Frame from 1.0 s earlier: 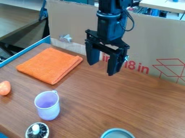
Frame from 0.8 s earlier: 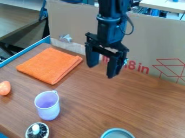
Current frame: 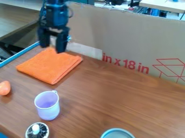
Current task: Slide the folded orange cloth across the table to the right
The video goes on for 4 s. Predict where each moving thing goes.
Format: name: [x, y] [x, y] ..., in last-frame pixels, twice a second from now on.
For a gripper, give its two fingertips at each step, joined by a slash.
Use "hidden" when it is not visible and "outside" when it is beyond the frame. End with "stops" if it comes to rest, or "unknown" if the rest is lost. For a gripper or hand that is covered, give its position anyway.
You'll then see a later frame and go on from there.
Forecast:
folded orange cloth: [50, 65] [50, 65] [50, 65] [51, 65] [59, 66] [91, 74] [123, 89] [138, 99] [136, 99]
black robot gripper: [44, 47]/[60, 52] [31, 52]/[46, 57] [31, 61]/[46, 67] [38, 64]/[51, 69] [47, 66]/[59, 70] [77, 72]/[90, 77] [108, 85]/[123, 92] [121, 92]/[139, 100] [116, 84]/[136, 93]

